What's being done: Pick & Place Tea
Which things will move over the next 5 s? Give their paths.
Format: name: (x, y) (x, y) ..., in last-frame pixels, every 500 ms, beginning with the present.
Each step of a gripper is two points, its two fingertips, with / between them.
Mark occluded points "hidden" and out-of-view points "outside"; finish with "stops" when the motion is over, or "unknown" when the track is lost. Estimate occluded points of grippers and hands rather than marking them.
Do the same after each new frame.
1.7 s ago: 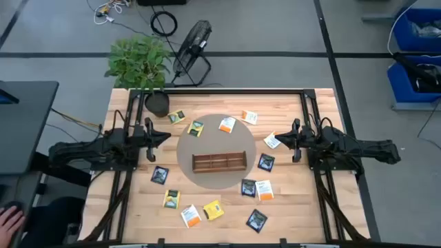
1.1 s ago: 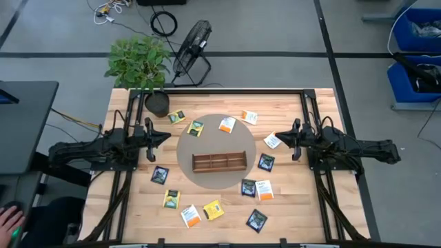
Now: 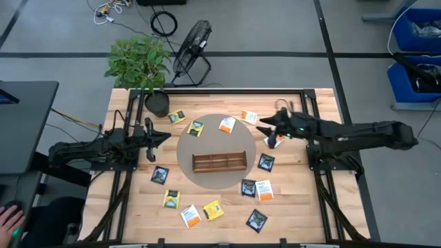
white and orange tea bag: (227, 125) (227, 125) (227, 125) (227, 125) (226, 126) (225, 126) (225, 123) (224, 121) (226, 136) (230, 147) (233, 154)
robot's right gripper: (255, 127)/(258, 120) (237, 125)/(241, 118) (231, 122)/(236, 115) (229, 123)/(235, 117) (229, 125)/(234, 120) (232, 122)/(232, 121) (230, 116)/(230, 116) (228, 117)/(228, 117) (231, 131)/(231, 131) (236, 147)/(236, 147) (240, 150)/(240, 150)

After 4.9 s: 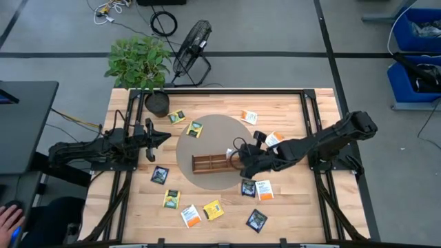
robot's right gripper: (239, 150)/(239, 150) (241, 152)/(241, 152) (241, 153)/(241, 153) (240, 150)/(240, 150) (240, 151)/(240, 150) (240, 147)/(242, 142) (245, 134)/(249, 127) (249, 127)/(253, 121) (254, 118)/(258, 114) stops

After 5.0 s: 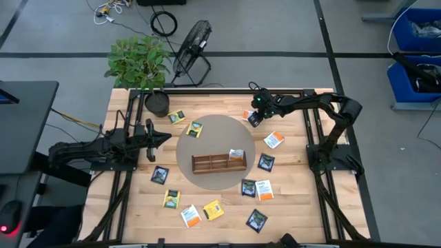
white and orange tea bag: (249, 116) (250, 117) (251, 117) (249, 119) (234, 127) (225, 135) (221, 140) stops
robot's left gripper: (172, 135)/(172, 136) (172, 135)/(172, 136) (172, 135)/(172, 136) (172, 134)/(172, 135) (173, 133)/(174, 137) (180, 132)/(181, 139) (196, 131)/(198, 139) (212, 134)/(213, 143) (219, 136)/(220, 144) (219, 140)/(219, 140) (220, 145)/(220, 145)
robot's right gripper: (254, 117)/(259, 113) (257, 116)/(257, 115) (258, 116)/(259, 116) (254, 117)/(254, 117) (238, 123)/(238, 123) (231, 130)/(231, 130) (227, 133)/(227, 133) (227, 135)/(227, 135) (226, 136)/(226, 136) (227, 138)/(227, 135) (233, 145)/(233, 135)

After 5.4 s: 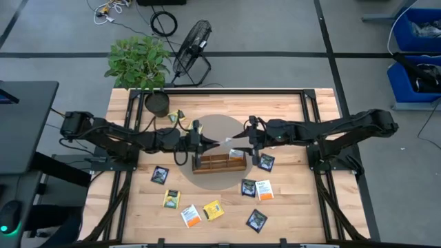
white and orange tea bag: (224, 142) (224, 144) (224, 143) (228, 145) (232, 149) (234, 152) hidden hidden hidden hidden hidden
robot's left gripper: (219, 144)/(219, 145) (220, 146)/(220, 146) (220, 145)/(220, 146) (211, 143)/(210, 150) (192, 140)/(192, 147) stops
robot's right gripper: (233, 148)/(232, 138) (230, 144)/(230, 136) (230, 143)/(230, 143) (238, 141)/(238, 141) (240, 144)/(240, 144) (238, 149)/(238, 149) (239, 153)/(239, 153) (239, 151)/(239, 151) (240, 152)/(240, 152) (237, 155)/(237, 155) (236, 156)/(236, 152)

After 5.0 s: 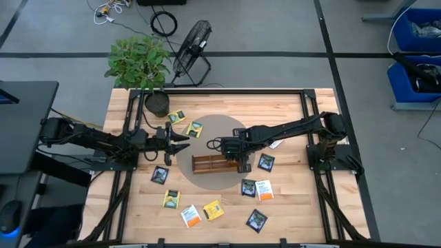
white and orange tea bag: (274, 140) (274, 140) hidden (274, 140) (273, 140) (273, 140) hidden hidden hidden (252, 142) (242, 154)
robot's right gripper: (236, 156)/(236, 152) (236, 150)/(236, 141) (253, 144)/(255, 136) (267, 152)/(271, 145) (270, 151)/(273, 144) (271, 149)/(272, 144) (273, 145)/(273, 144) (267, 141)/(267, 141) (261, 138)/(261, 138) (256, 141)/(256, 141) (247, 159)/(247, 159)

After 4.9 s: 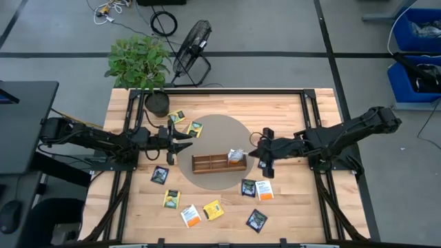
white and orange tea bag: (243, 153) (238, 157) (235, 159) stops
robot's right gripper: (248, 155)/(248, 155) (240, 165)/(240, 165) (238, 164)/(238, 164) (239, 156)/(239, 156) (238, 153)/(238, 153) (239, 153)/(239, 153) (239, 154)/(239, 151) (239, 160)/(240, 152) (251, 179)/(251, 171) (261, 188)/(260, 180) (261, 187)/(261, 179)

